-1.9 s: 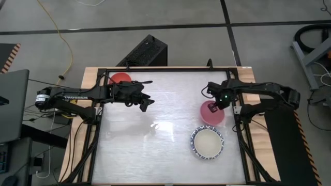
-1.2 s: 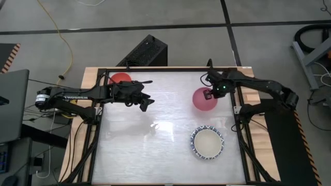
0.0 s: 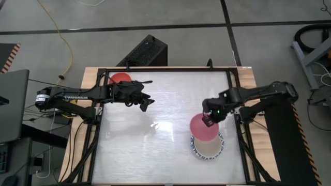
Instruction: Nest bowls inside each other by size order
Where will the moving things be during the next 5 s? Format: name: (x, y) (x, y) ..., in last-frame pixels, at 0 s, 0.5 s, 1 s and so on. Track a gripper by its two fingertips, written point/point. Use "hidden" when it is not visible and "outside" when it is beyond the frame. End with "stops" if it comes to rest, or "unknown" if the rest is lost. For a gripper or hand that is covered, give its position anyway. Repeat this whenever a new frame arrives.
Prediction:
pink bowl: (204, 127) (208, 134) (209, 136) (209, 138) (209, 139) (209, 140) (208, 141) stops
robot's right gripper: (212, 122)/(212, 122) (217, 130)/(218, 129) (217, 131)/(218, 131) (219, 133)/(219, 133) (217, 133)/(217, 133) (218, 133)/(218, 133) (218, 136)/(219, 135) (217, 137)/(217, 137) (216, 138)/(218, 137) (214, 139)/(217, 137) (211, 139)/(216, 136)

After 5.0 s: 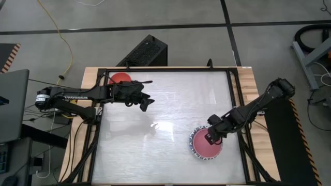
robot's left gripper: (151, 96)/(154, 100) (151, 96)/(154, 100) (151, 96)/(154, 100) (151, 96)/(154, 100) (151, 96)/(154, 100) (151, 96)/(154, 100) (146, 93)/(150, 98) (133, 82)/(139, 85) (125, 73)/(131, 77) (124, 76)/(129, 80) (123, 72)/(127, 77)
robot's right gripper: (211, 139)/(216, 136) (213, 138)/(218, 134) (213, 133)/(218, 129) (219, 133)/(220, 133) (220, 135)/(220, 135) (219, 136)/(219, 136) (215, 132)/(216, 131) (214, 128)/(215, 128) stops

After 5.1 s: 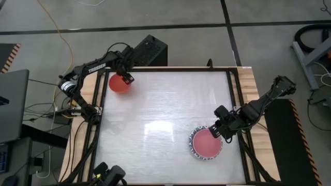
red bowl: (120, 83) (120, 83) (120, 84) (119, 85) (121, 86) (124, 85) (124, 86) (124, 86) (129, 88) (138, 90) (148, 95)
robot's left gripper: (123, 73)/(127, 78) (122, 70)/(126, 76) (123, 73)/(126, 78) (123, 80)/(124, 81) (132, 86)/(132, 86) (134, 67)/(134, 68) (125, 67)/(128, 73) (124, 73)/(126, 78) (127, 82)/(127, 83) (131, 85)/(131, 85) (140, 87)/(140, 87)
robot's right gripper: (214, 126)/(214, 126) (214, 126)/(214, 125) (213, 125)/(214, 125) (213, 126)/(214, 125) (213, 124)/(213, 124) (212, 123)/(213, 122) (212, 123)/(213, 123) (212, 123)/(213, 123) (213, 124)/(213, 124) (207, 122)/(208, 122) (190, 102)/(190, 102)

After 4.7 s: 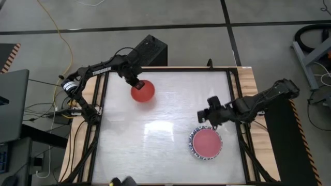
red bowl: (143, 91) (151, 97) (157, 98) (161, 99) (158, 104) (156, 108) (155, 110) (154, 112) (158, 112) (167, 111) (177, 109)
robot's left gripper: (136, 86)/(136, 86) (143, 87)/(143, 87) (153, 95)/(153, 95) (154, 92)/(154, 92) (153, 95)/(153, 95) (152, 99)/(152, 100) (152, 100)/(152, 100) (151, 103)/(151, 103) (155, 104)/(155, 104) (151, 102)/(150, 109) (152, 91)/(149, 100)
robot's right gripper: (200, 114)/(200, 114) (188, 95)/(189, 95) (195, 102)/(195, 102) (190, 110)/(190, 109) (180, 109)/(180, 103) (170, 120)/(167, 112) (169, 121)/(165, 115) (167, 120)/(163, 116) (169, 118)/(169, 118) (170, 119)/(170, 119) (180, 121)/(180, 121)

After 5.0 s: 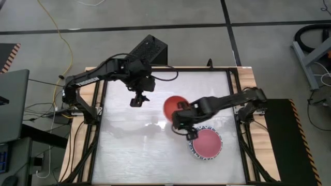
red bowl: (177, 109) (198, 121) (211, 132) (212, 138) (212, 137) (213, 136) (210, 139) (208, 141) stops
robot's left gripper: (152, 91)/(149, 100) (152, 89)/(150, 97) (153, 89)/(151, 97) (154, 91)/(152, 99) (155, 89)/(153, 98) (155, 87)/(154, 95) (155, 86)/(154, 95) (155, 86)/(154, 94) (155, 86)/(154, 94) (161, 93)/(158, 101) (169, 103)/(166, 111)
robot's right gripper: (180, 121)/(180, 121) (204, 130)/(204, 129) (208, 149)/(208, 149) (209, 155)/(209, 154) (209, 153)/(209, 153) (211, 150)/(211, 150) (209, 155)/(209, 155) (208, 158)/(208, 154) (207, 157)/(208, 150) (205, 140)/(207, 134) (201, 153)/(202, 151)

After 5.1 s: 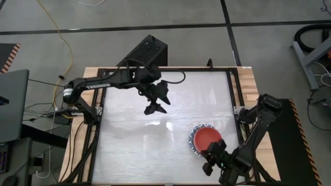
robot's left gripper: (170, 104)/(167, 112) (169, 105)/(166, 113) (169, 105)/(166, 113) (170, 101)/(167, 109) (160, 86)/(157, 95) (139, 78)/(136, 88) (126, 74)/(122, 85) (130, 81)/(127, 89) (120, 80)/(118, 87) (120, 88)/(118, 93) (114, 88)/(113, 92)
robot's right gripper: (200, 153)/(202, 151) (200, 149)/(201, 147) (201, 150)/(202, 148) (200, 145)/(201, 143) (203, 116)/(204, 113) (219, 86)/(220, 84) (232, 99)/(229, 96) (219, 99)/(218, 96) (227, 93)/(225, 90) (234, 87)/(233, 84) (230, 90)/(229, 88)

